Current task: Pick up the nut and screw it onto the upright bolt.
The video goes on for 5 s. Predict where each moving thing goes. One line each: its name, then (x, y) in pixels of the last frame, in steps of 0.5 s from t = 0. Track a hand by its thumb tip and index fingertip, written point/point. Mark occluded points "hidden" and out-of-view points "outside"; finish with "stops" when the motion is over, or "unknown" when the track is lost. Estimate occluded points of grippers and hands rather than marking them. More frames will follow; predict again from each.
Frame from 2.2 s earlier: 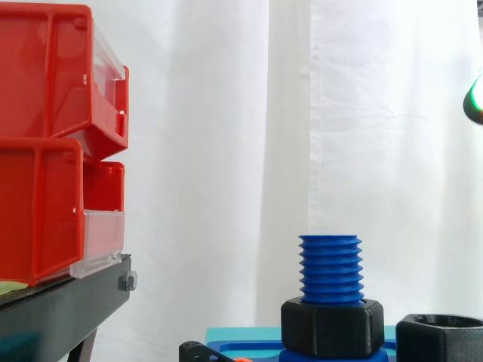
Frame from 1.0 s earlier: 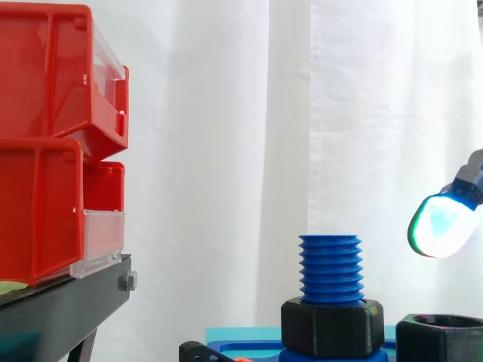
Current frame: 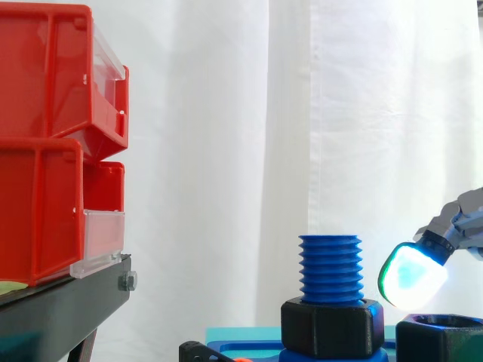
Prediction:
black hex nut: (445, 342) (445, 342) (445, 342) (445, 341) (447, 339) (465, 300) (442, 139) (410, 124) (378, 152) (346, 181) (339, 194)
robot hand with glowing fingertips: (481, 294)/(398, 299) (481, 313)/(397, 317) (481, 330)/(397, 329) (481, 341)/(403, 335) (481, 347)/(407, 336) (481, 295)/(423, 300) (476, 117)/(398, 164) (451, 98)/(363, 156) (422, 127)/(328, 185) (394, 156)/(292, 214) (386, 171)/(286, 226)

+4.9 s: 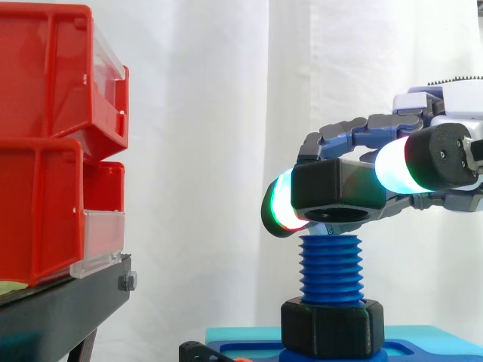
black hex nut: (339, 191) (338, 206) (340, 208) (340, 209) (341, 208) (341, 207) (343, 208) (343, 208) (339, 206) (339, 207) (337, 204)
robot hand with glowing fingertips: (386, 167)/(287, 223) (386, 185)/(285, 238) (389, 189)/(286, 242) (391, 190)/(285, 241) (392, 190)/(284, 238) (393, 191)/(284, 235) (395, 191)/(284, 233) (395, 192)/(284, 231) (391, 191)/(281, 228) (391, 193)/(281, 228) (389, 191)/(278, 224)

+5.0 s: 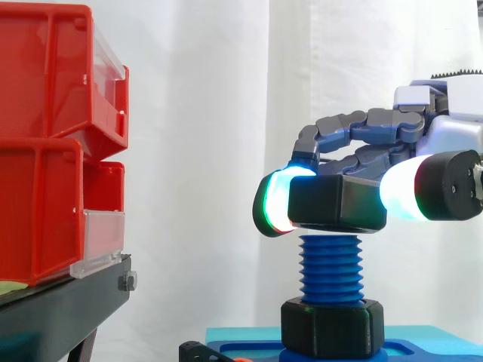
black hex nut: (337, 204) (329, 228) (337, 230) (336, 230) (331, 228) stops
robot hand with glowing fingertips: (389, 191)/(278, 224) (379, 231)/(275, 282) (388, 260)/(282, 309) (389, 262)/(272, 305) (385, 231)/(256, 291) (373, 167)/(249, 266) (362, 124)/(246, 246) (362, 138)/(255, 251) (366, 132)/(262, 249) (362, 75)/(254, 216) (361, 29)/(248, 190)

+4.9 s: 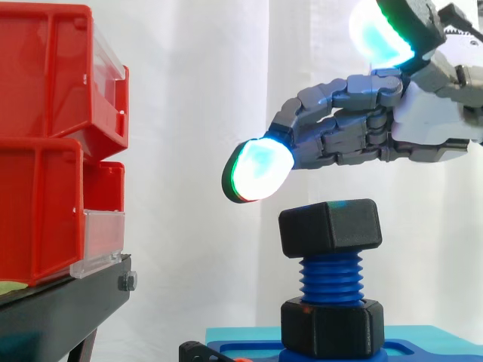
black hex nut: (331, 228) (332, 230) (333, 232) (334, 234) (334, 234) (333, 234) (333, 234) (332, 234) (333, 236) (334, 238) (334, 240)
robot hand with glowing fingertips: (360, 30)/(248, 190) (363, 26)/(248, 191) (367, 22)/(247, 192) (370, 20)/(247, 194) (372, 28)/(249, 198) (369, 46)/(247, 209) (363, 65)/(243, 222) (358, 85)/(239, 236) (357, 104)/(263, 234) (356, 122)/(293, 229) (352, 97)/(278, 196)

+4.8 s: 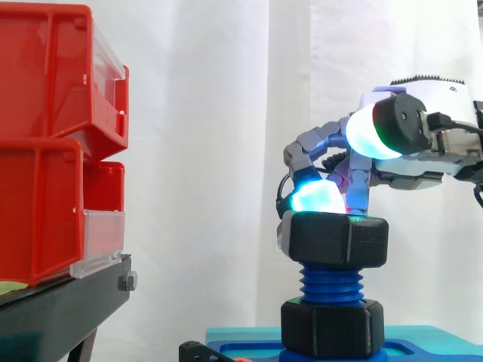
robot hand with glowing fingertips: (356, 134)/(311, 226) (346, 43)/(229, 151) (343, 48)/(202, 178) (351, 73)/(218, 204) (358, 97)/(234, 230) (362, 122)/(255, 249) (361, 147)/(283, 257) (361, 162)/(300, 261) (365, 133)/(275, 246) (368, 104)/(249, 231) (368, 99)/(244, 229)

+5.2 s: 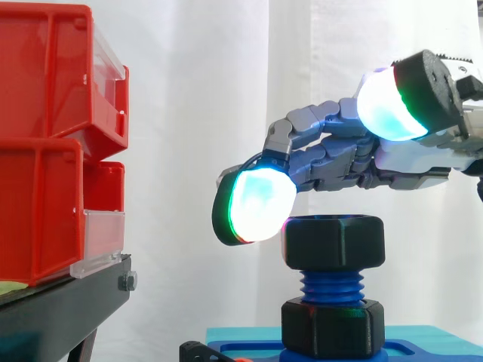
robot hand with glowing fingertips: (367, 104)/(248, 232) (361, 147)/(268, 251) (363, 158)/(296, 261) (367, 138)/(261, 239) (373, 118)/(242, 222) (376, 114)/(245, 225) (376, 117)/(248, 228) (369, 130)/(268, 235) (366, 137)/(280, 241) (367, 108)/(252, 205) (384, 108)/(244, 213)

